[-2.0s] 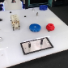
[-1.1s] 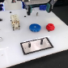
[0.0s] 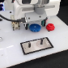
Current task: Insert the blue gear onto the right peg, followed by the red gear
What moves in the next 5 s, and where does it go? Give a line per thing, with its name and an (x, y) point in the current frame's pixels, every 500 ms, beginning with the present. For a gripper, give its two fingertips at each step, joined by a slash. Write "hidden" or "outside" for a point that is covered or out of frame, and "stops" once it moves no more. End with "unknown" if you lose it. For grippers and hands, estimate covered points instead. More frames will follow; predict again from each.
blue gear: (35, 28) (35, 28) (35, 28) (36, 26) (39, 25) (42, 28) (43, 35) (43, 38) (43, 37) (42, 38) (42, 39)
gripper: (22, 31)/(39, 29) (22, 32)/(38, 30) (25, 31)/(36, 30) (26, 29)/(37, 28) (28, 27)/(41, 26) (31, 29)/(45, 28) (30, 38)/(45, 37) (30, 44)/(45, 42) (30, 41)/(45, 39) (29, 42)/(44, 40) (29, 42)/(44, 40)

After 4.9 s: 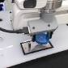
blue gear: (42, 39) (42, 39) (42, 39) (43, 37) (43, 37) (42, 40) (42, 43) stops
gripper: (29, 43)/(44, 41) (30, 41)/(45, 39) (29, 43)/(44, 41) (30, 41)/(45, 39) (30, 40)/(45, 38) (30, 44)/(44, 43) (29, 49)/(43, 47) (30, 44)/(51, 41) (33, 34)/(54, 31) (41, 29)/(59, 27) (44, 28)/(60, 26)

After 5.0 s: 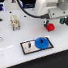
red gear: (50, 27) (50, 27) (51, 27) (55, 25) (56, 22) (51, 23) (48, 28) (47, 34) (45, 39) (45, 38) (45, 38)
gripper: (44, 28)/(60, 26) (42, 32)/(57, 31) (44, 33)/(56, 31) (49, 29)/(56, 28) (50, 25)/(58, 24) (44, 25)/(53, 25) (39, 31)/(49, 30) (39, 40)/(50, 39) (36, 44)/(46, 43) (36, 43)/(46, 41) (35, 43)/(45, 42)

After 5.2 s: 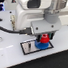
red gear: (45, 38) (44, 38) (43, 38) (43, 39) (43, 39) (44, 39) (44, 39) (44, 39) (44, 38) (44, 38) (44, 38)
gripper: (35, 43)/(45, 42) (35, 41)/(45, 40) (32, 42)/(43, 41) (32, 44)/(43, 42) (34, 41)/(45, 40) (34, 44)/(44, 42) (34, 43)/(44, 42) (34, 44)/(44, 43) (34, 43)/(44, 41) (35, 41)/(46, 39) (34, 43)/(44, 42)

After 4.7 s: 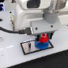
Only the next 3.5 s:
red gear: (44, 38) (44, 39) (45, 38) (44, 39) (44, 39) (43, 39) (43, 41) (42, 42)
gripper: (34, 43)/(44, 41) (34, 43)/(44, 42) (35, 43)/(45, 42) (34, 44)/(45, 43) (35, 41)/(45, 40) (33, 44)/(43, 43) (33, 47)/(43, 46) (31, 48)/(43, 46)

